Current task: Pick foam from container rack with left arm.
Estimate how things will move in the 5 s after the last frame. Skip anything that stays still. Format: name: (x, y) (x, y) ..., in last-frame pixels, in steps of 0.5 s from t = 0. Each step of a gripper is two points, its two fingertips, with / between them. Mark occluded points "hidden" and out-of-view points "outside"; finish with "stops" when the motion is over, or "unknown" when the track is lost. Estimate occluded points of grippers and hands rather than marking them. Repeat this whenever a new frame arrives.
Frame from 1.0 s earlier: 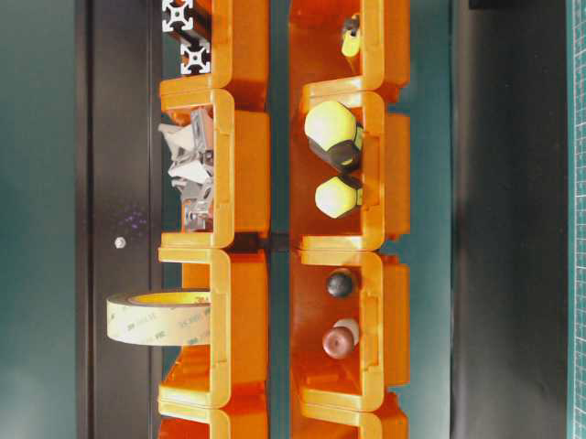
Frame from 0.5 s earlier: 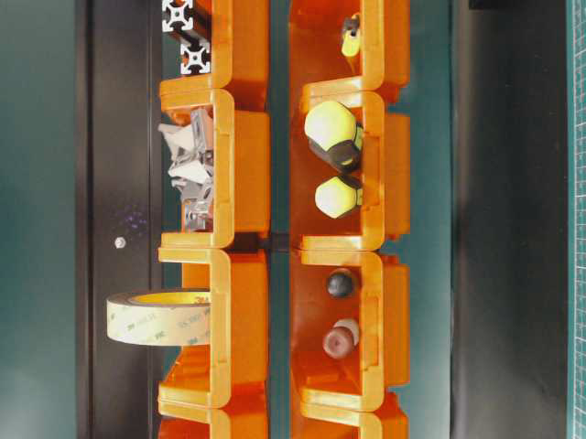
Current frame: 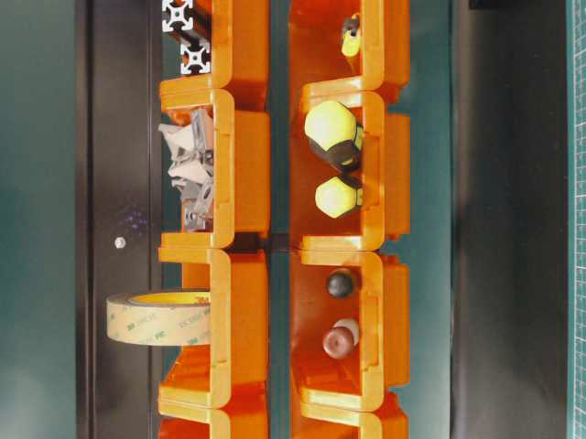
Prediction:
roll of 3M foam tape: (178, 316) (178, 316) (178, 316) (178, 316) (178, 316) (139, 301) (13, 244) (147, 283) (285, 323) (423, 363) (520, 225)
black robot gripper: outside (28, 368)/(0, 329) (96, 368)/(14, 322) (148, 335)/(74, 285) (164, 324)/(101, 266) (92, 294)/(74, 260) outside outside outside (444, 366)/(407, 359) (436, 314)/(379, 326)

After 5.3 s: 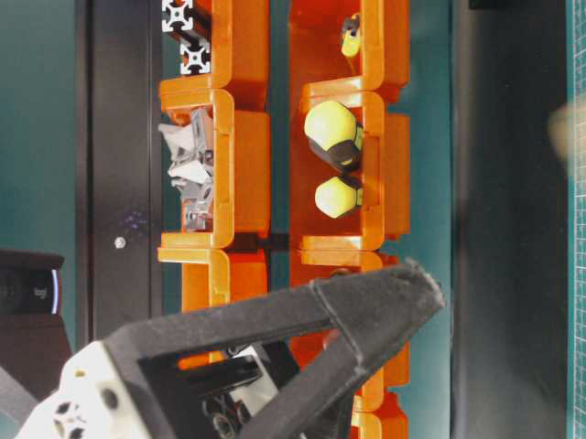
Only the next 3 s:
black robot gripper: (430, 282)/(362, 306) (404, 307)/(343, 327) (376, 332)/(323, 349) (168, 428)/(137, 437) outside outside outside

